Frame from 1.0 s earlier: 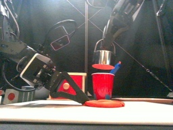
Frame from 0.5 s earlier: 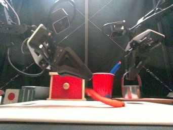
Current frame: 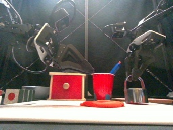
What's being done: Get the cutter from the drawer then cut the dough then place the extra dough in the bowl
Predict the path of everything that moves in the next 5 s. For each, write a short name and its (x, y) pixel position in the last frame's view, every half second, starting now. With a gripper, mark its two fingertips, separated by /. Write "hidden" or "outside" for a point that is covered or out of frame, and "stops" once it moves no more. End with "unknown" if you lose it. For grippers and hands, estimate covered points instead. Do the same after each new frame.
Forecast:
red dough ring: (103, 103) (103, 103) (103, 103) (103, 103) (103, 103) (103, 103) (104, 102) (105, 100) (98, 70) (77, 55) (51, 52)
robot's left gripper: (84, 67)/(84, 64) (85, 74)/(86, 72) (91, 79)/(91, 78) (93, 85)/(93, 85) (93, 91)/(92, 92) (94, 93)/(93, 94) (94, 94)/(93, 94) (95, 91)/(94, 92) (93, 59)/(93, 56) (75, 43)/(76, 39) (48, 43)/(51, 40)
robot's right gripper: (134, 74)/(127, 77) (131, 70)/(125, 74) (123, 60)/(118, 66) (120, 60)/(116, 67) (122, 61)/(117, 68) (123, 64)/(118, 70) (123, 64)/(119, 70) (123, 65)/(119, 71) (124, 67)/(120, 72) (124, 68)/(120, 73) (124, 69)/(120, 74)

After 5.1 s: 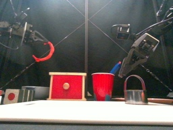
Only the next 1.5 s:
red dough ring: (45, 52) (43, 62) (41, 72) (39, 82)
robot's left gripper: (45, 45)/(47, 42) (42, 67)/(45, 65) (38, 71)/(42, 68) (32, 72)/(40, 65)
robot's right gripper: (124, 69)/(120, 74) (126, 71)/(122, 75) (127, 72)/(124, 77) (124, 69)/(121, 75)

